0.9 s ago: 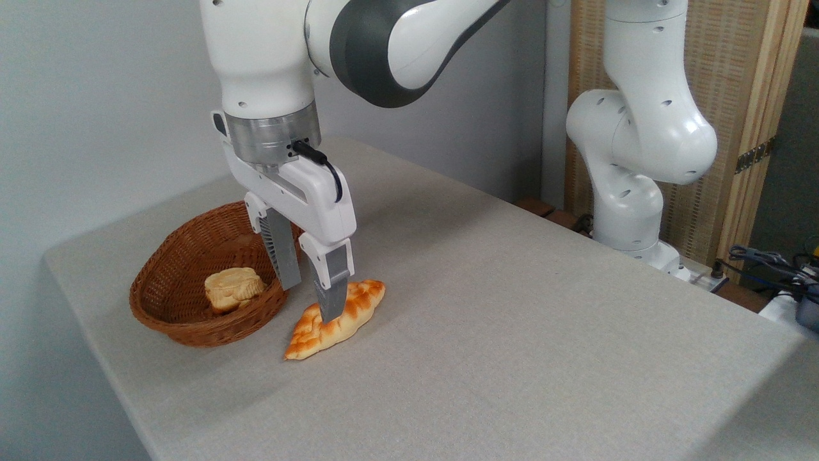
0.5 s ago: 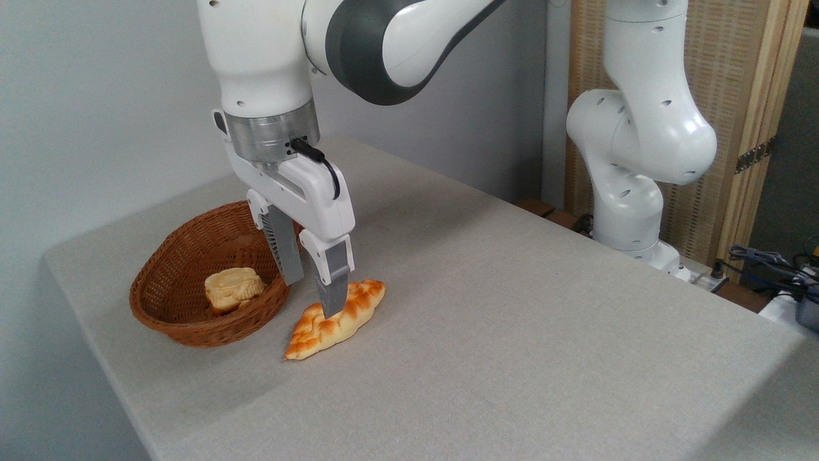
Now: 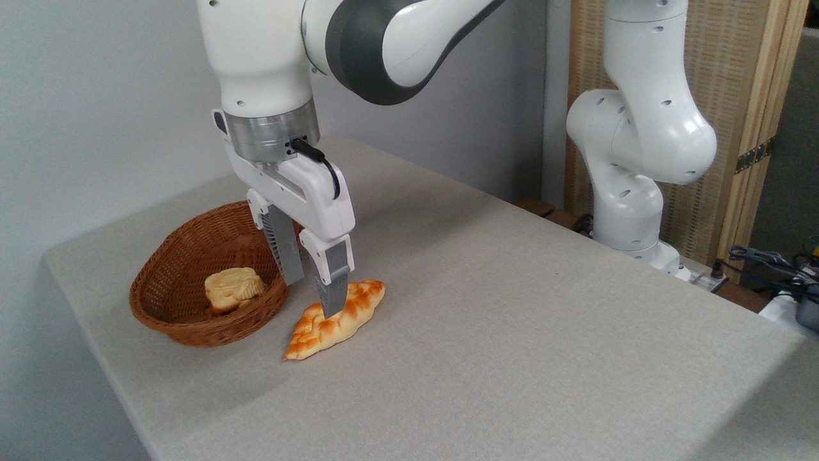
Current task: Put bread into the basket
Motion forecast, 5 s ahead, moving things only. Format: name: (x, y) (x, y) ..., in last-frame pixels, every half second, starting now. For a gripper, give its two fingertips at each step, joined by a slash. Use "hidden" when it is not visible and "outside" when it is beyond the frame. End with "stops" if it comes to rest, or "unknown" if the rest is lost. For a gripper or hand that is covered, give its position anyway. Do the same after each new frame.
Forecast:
golden braided bread: (334, 319) (334, 319) (334, 319) (334, 319) (334, 319) (334, 319) (334, 319) (334, 319) (315, 295) (296, 271) (272, 256)
robot gripper: (293, 283)/(333, 316) (293, 283)/(333, 316) (293, 282)/(332, 315) (292, 280)/(332, 313) (302, 277)/(338, 309) (319, 278)/(349, 310) (324, 288)/(353, 319) (329, 293)/(357, 324) (312, 270)/(337, 295) (294, 247)/(317, 266) (270, 234)/(293, 248)

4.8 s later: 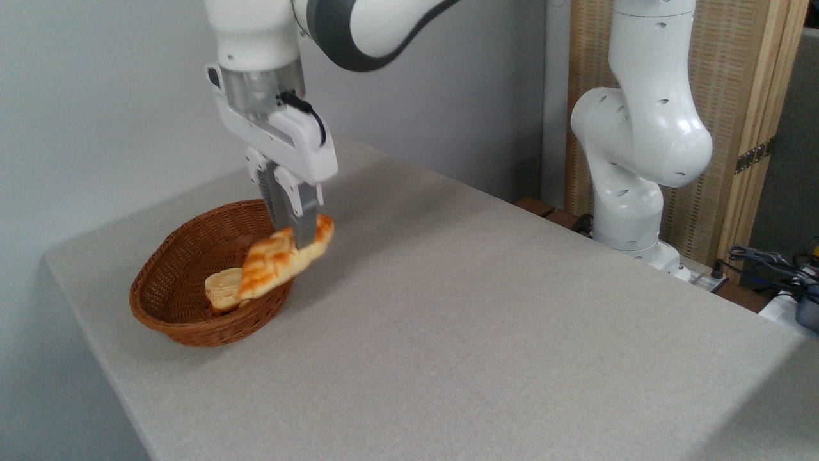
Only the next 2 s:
golden braided bread: (284, 256) (254, 256) (230, 257) stops
robot gripper: (284, 233)/(305, 248) (248, 236)/(275, 248) (218, 239)/(253, 249) (211, 240)/(255, 254) (201, 239)/(255, 256)

